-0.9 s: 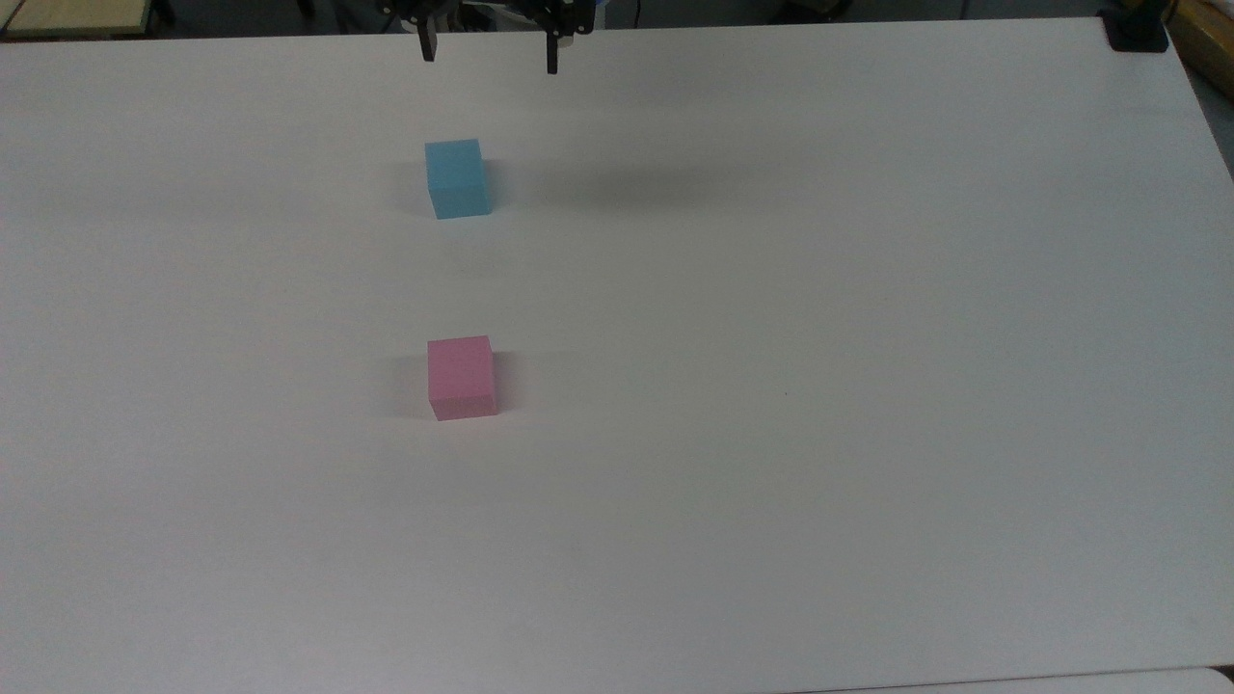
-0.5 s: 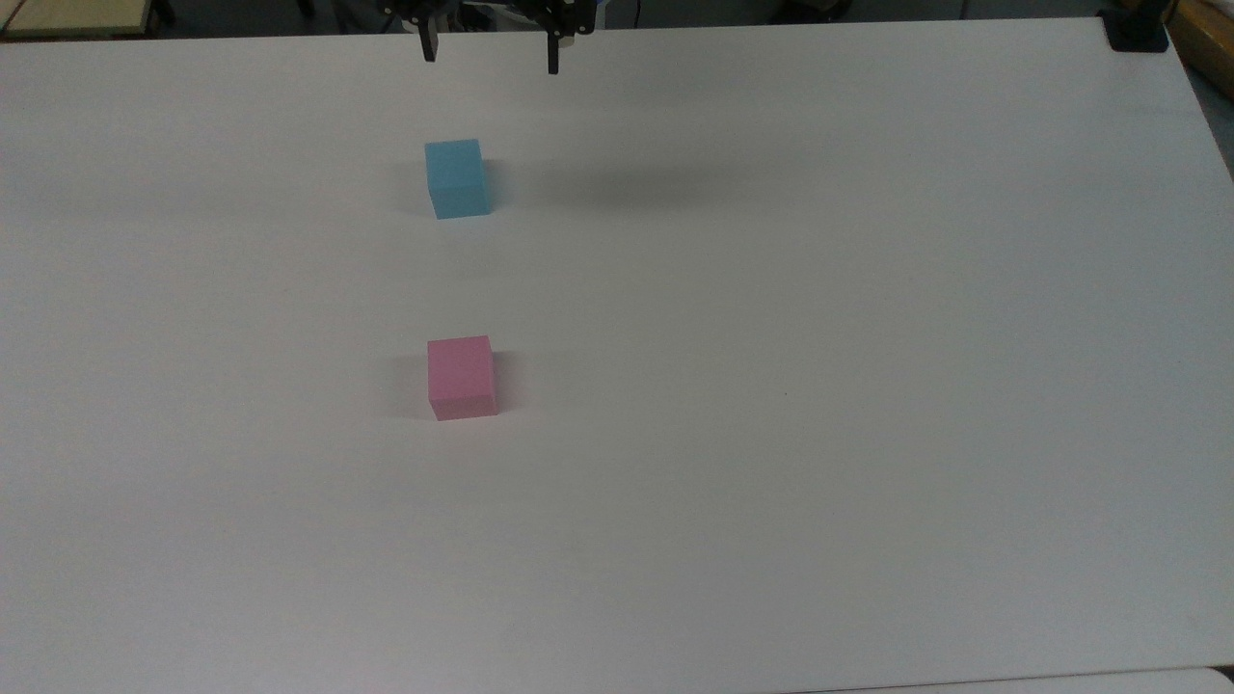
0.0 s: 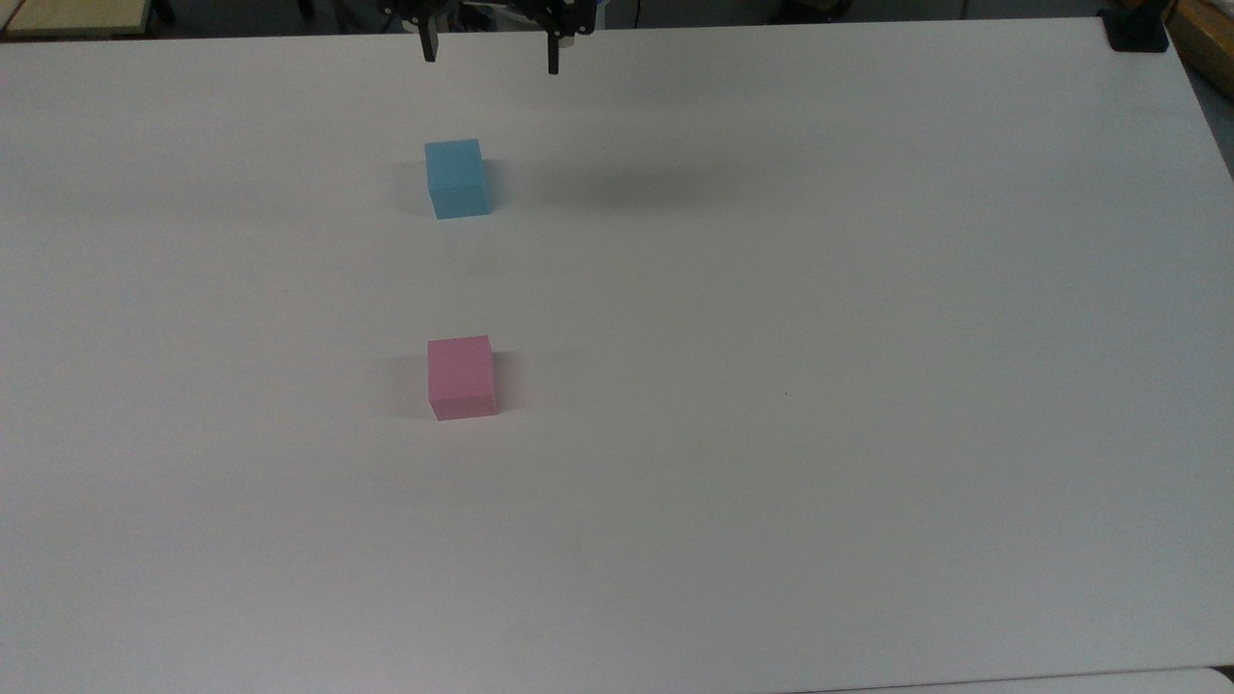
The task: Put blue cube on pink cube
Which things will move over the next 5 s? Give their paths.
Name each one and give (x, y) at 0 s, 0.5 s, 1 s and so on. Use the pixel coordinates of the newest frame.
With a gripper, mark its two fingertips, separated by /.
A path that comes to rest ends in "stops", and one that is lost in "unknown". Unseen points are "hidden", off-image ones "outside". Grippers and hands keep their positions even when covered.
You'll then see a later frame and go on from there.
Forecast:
blue cube: (457, 179) (457, 179) (457, 179) (457, 179) (457, 179) (457, 179) (457, 179) (457, 179) (455, 173) (445, 147) (439, 55)
gripper: (437, 54)/(546, 64) (439, 19)/(548, 24) outside outside (390, 27)/(482, 18) (417, 118)/(498, 110) (419, 164)/(496, 156) (422, 184)/(496, 176) (434, 192)/(482, 187) (424, 165)/(474, 160) (412, 63)/(471, 57)

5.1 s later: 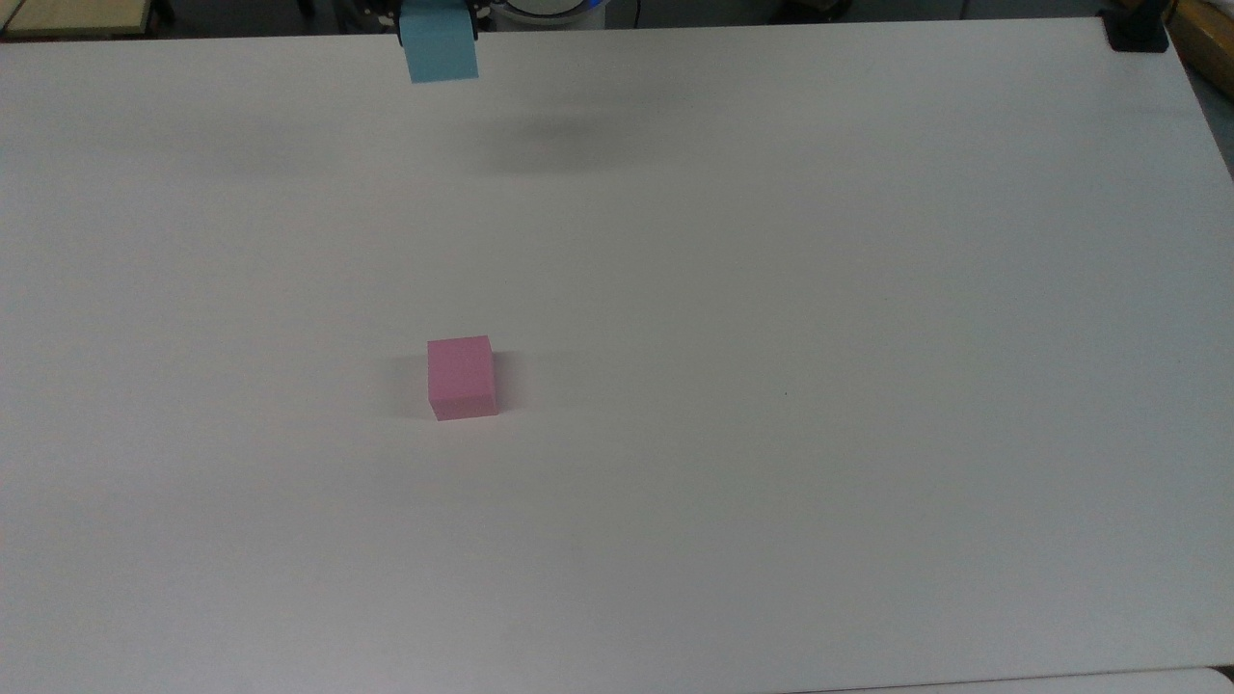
blue cube: (438, 37) (455, 34) (469, 174) (475, 272) (483, 334) (466, 342) (449, 359) stops
gripper: (408, 44)/(469, 38) (424, 43)/(487, 36) (437, 177)/(501, 171) (444, 276)/(508, 268) (455, 337)/(515, 331) (438, 346)/(496, 341) (420, 362)/(479, 357) (422, 362)/(480, 357) (412, 360)/(494, 353) (400, 352)/(494, 345) (360, 198)/(468, 195)

